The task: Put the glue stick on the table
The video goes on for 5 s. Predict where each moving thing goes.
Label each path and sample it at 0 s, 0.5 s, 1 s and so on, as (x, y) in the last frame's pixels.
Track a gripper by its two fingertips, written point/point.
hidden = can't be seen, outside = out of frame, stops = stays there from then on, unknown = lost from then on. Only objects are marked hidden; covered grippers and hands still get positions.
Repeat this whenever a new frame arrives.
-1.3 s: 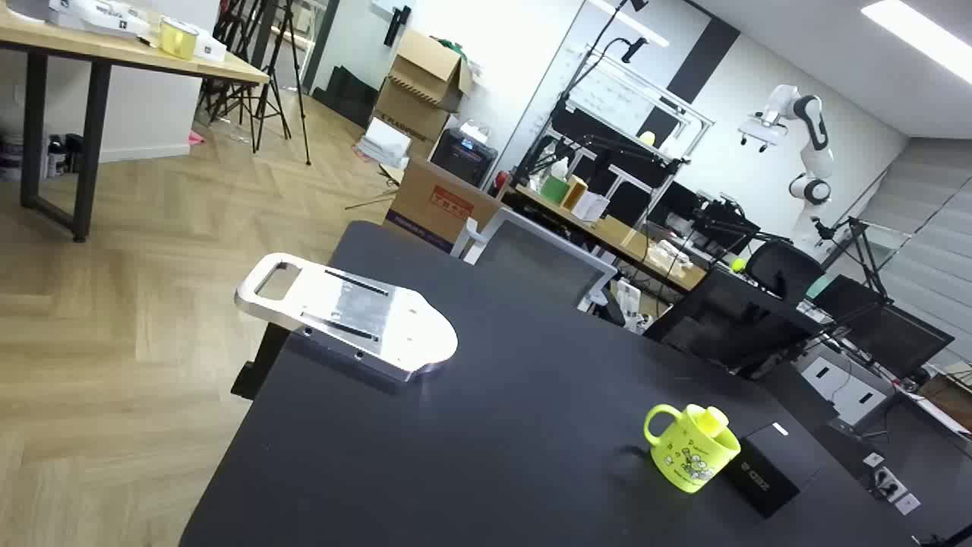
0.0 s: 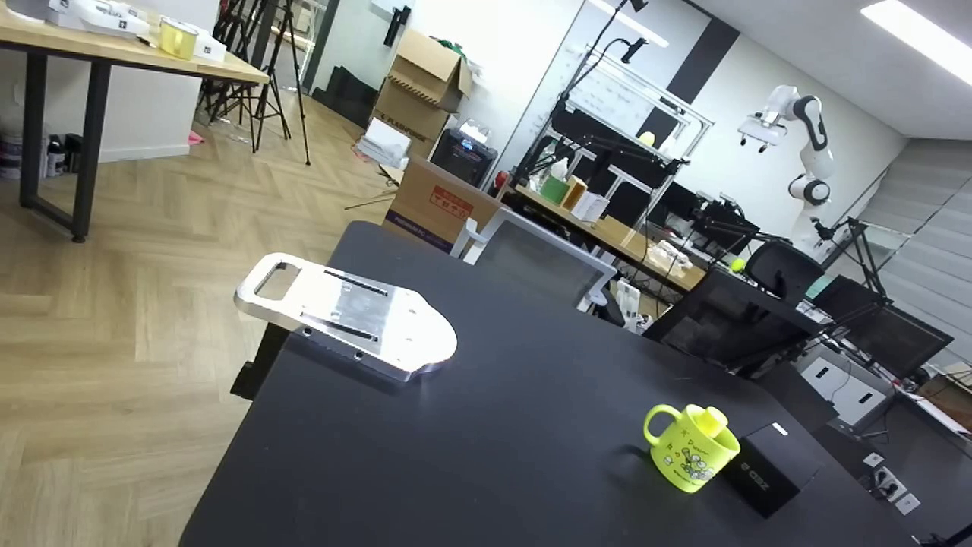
green and yellow glue stick: (691, 445) (691, 445) (691, 445) (691, 445) (691, 445) (692, 446) (702, 435) (799, 398) (936, 497) hidden hidden
gripper: outside (889, 399)/(844, 386) (804, 391)/(763, 379) (788, 399)/(747, 389) (745, 411)/(707, 408) (725, 422)/(703, 421) (730, 410)/(715, 406) (822, 372)/(806, 364) outside/(957, 457) outside outside

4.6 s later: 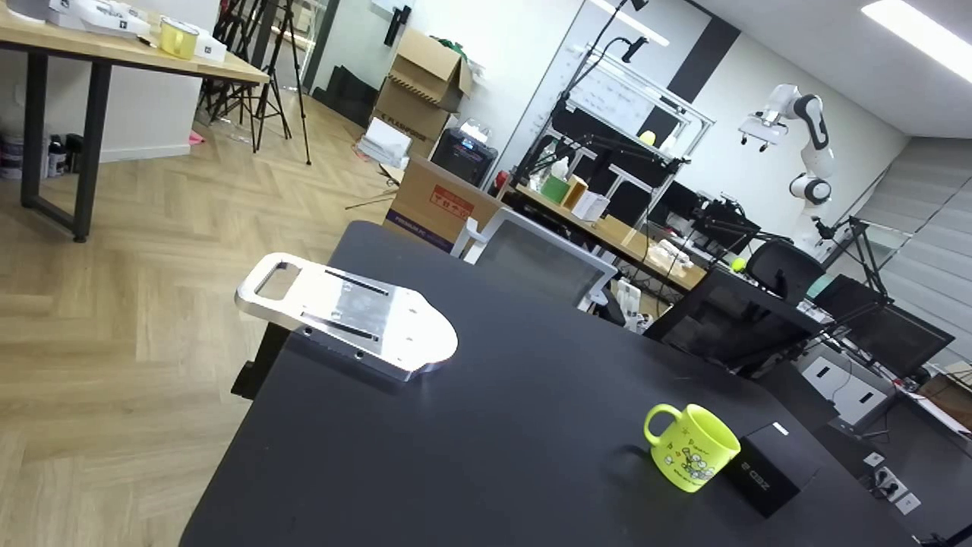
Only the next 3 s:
gripper: outside outside outside outside outside outside outside/(963, 530)

